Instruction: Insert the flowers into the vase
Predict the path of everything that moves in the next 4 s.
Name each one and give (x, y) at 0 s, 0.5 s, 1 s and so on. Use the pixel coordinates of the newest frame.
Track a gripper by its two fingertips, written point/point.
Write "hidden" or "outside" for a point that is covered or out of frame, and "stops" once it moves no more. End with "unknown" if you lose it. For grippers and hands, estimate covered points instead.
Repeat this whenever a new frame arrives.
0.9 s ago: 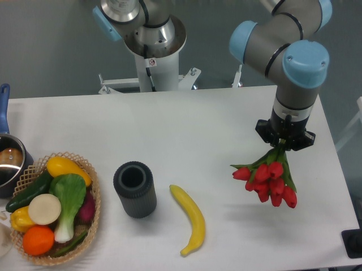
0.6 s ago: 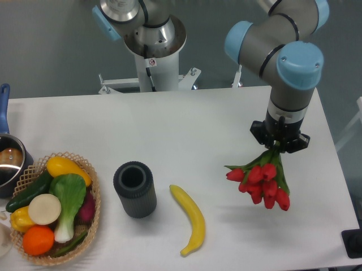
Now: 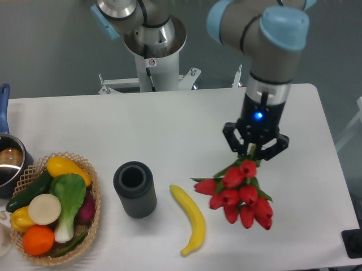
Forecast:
red tulip bouquet: (238, 191) (179, 172) (135, 148) (127, 158) (118, 167) (111, 180) (106, 187) (110, 175) (113, 165)
gripper: (248, 168)/(248, 168) (185, 163)/(184, 163) (144, 152)/(142, 151) (122, 151)/(120, 149) (123, 167)/(121, 165) (121, 187)/(117, 183) (121, 184)/(114, 176) (139, 190)/(113, 162) (164, 169)/(136, 144)

